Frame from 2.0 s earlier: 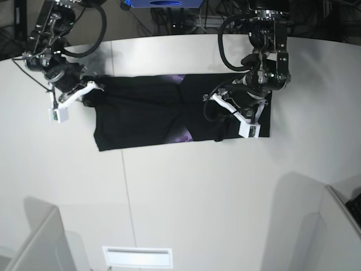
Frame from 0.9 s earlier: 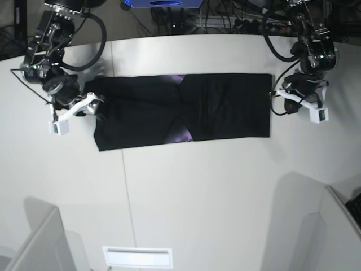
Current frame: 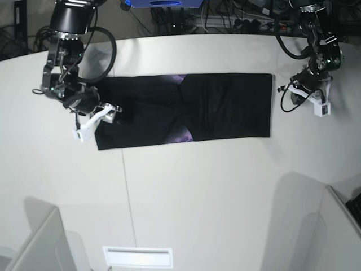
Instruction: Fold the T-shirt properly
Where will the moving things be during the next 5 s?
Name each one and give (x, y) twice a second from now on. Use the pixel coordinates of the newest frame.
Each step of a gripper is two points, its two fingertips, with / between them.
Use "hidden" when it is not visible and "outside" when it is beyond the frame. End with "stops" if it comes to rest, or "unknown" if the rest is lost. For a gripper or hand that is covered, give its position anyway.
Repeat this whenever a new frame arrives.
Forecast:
black T-shirt with sun print: (181, 110) (181, 110) (182, 111) (199, 110) (199, 112) (196, 115) (197, 115) (197, 113) (198, 112) (199, 112) (202, 111)
robot's left gripper: (294, 103)/(294, 103) (275, 109)/(275, 109) (255, 114)/(255, 114) (255, 113)/(255, 113) (239, 116)/(239, 116) (234, 117)/(234, 117) (234, 116)/(234, 116) (233, 110)/(233, 110) (257, 99)/(257, 99) (289, 93)/(289, 93) (288, 93)/(288, 93)
robot's right gripper: (126, 122)/(110, 117) (117, 117)/(115, 116) (127, 127)/(125, 126) (169, 125)/(167, 125) (182, 131)/(179, 131) (188, 137)/(185, 137) (201, 132)/(198, 132) (214, 129)/(212, 129) (215, 123)/(212, 124) (216, 120)/(213, 120) (219, 116)/(217, 116)

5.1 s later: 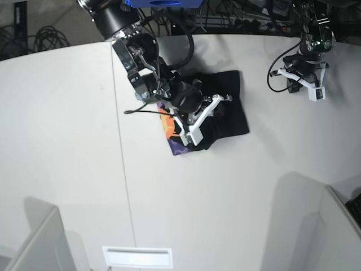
black T-shirt with sun print: (202, 111) (204, 110) (205, 109) (206, 108) (206, 108) (206, 108) (206, 108) (206, 108) (209, 106) (201, 104) (188, 99)
robot's left gripper: (289, 93)/(289, 93) (292, 90)/(292, 90) (326, 90)/(326, 90) (325, 85)/(325, 85) (282, 89)/(282, 89) (282, 100)/(270, 100) (260, 107)/(240, 109) (243, 112)/(224, 117) (232, 111)/(229, 111) (217, 120)/(213, 116) (196, 120)/(194, 116)
robot's right gripper: (221, 118)/(217, 118) (231, 119)/(214, 119) (260, 106)/(243, 112) (203, 131)/(203, 131) (172, 125)/(172, 125) (137, 129)/(137, 129) (138, 128)/(138, 128) (137, 126)/(137, 126) (116, 119)/(116, 119) (86, 98)/(86, 98) (64, 81)/(63, 81)

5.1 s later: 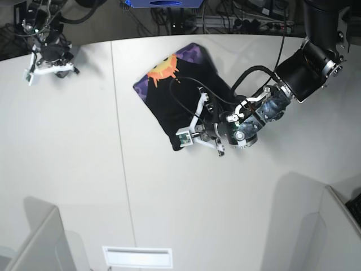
black T-shirt with sun print: (186, 98) (181, 94) (179, 96) (176, 97) (174, 97) (173, 98) (173, 101) stops
robot's left gripper: (192, 121)/(190, 116) (180, 118)/(181, 113) (171, 121)/(172, 116) (168, 119)/(169, 114) (168, 119)/(169, 114) (165, 122)/(166, 115) (154, 149)/(160, 122) (159, 195)/(155, 166) (212, 154)/(212, 154) (199, 73)/(199, 73) (197, 23)/(197, 23)
robot's right gripper: (61, 79)/(61, 79) (64, 75)/(64, 75) (65, 74)/(65, 74) (65, 74)/(65, 74) (65, 74)/(65, 74) (65, 75)/(65, 75) (65, 75)/(65, 75) (65, 76)/(65, 75) (65, 87)/(64, 87) (49, 75)/(49, 75) (57, 38)/(57, 38)

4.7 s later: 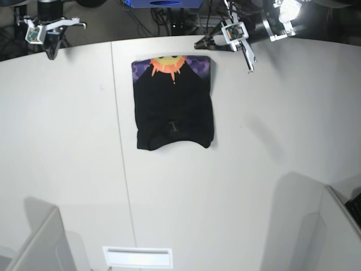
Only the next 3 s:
robot's left gripper: (196, 48)/(196, 48) (202, 11)/(202, 11) outside outside outside outside (219, 5)/(219, 5)
robot's right gripper: (50, 61)/(49, 61) (62, 20)/(62, 20) outside outside outside outside outside

